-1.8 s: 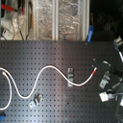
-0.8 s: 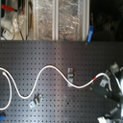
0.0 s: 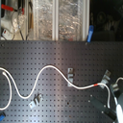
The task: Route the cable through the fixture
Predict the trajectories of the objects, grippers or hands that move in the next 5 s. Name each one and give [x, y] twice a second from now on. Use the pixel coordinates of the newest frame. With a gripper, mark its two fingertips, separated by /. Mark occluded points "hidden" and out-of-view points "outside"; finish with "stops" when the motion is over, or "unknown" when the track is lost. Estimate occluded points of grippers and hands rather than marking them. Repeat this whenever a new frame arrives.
robot gripper: [109, 109]/[111, 111] [105, 110]/[107, 112] [102, 111]/[104, 113] [101, 109]/[103, 110] [96, 111]/[98, 113] [93, 114]/[95, 116] [99, 115]/[101, 117] [109, 113]/[111, 114] [115, 108]/[117, 109] [114, 105]/[117, 105] [112, 101]/[115, 101]

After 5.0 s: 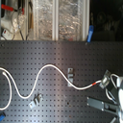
white cable with red band: [55, 85] [55, 84] [54, 82] [54, 81] [54, 81] [54, 81] [54, 81] stops
robot gripper: [112, 101]/[115, 101] [109, 95]/[112, 96] [104, 86]/[107, 87] [101, 78]/[103, 79] [101, 74]/[102, 76] [102, 71]/[103, 73] [104, 68]/[105, 71] [105, 66]/[106, 69] [106, 65]/[106, 67] [108, 65]/[108, 67] [110, 65]/[110, 67]

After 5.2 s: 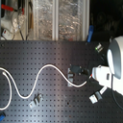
white cable with red band: [55, 81] [55, 80] [56, 80] [57, 80] [57, 79] [57, 79] [57, 79] stops
robot gripper: [110, 65]/[110, 67] [110, 63]/[110, 66] [110, 62]/[110, 64] [112, 60]/[112, 62] [112, 57]/[111, 59] [111, 53]/[111, 56] [109, 52]/[109, 55] [107, 53]/[106, 55] [104, 53]/[103, 56] [98, 54]/[97, 57] [97, 55]/[96, 57]

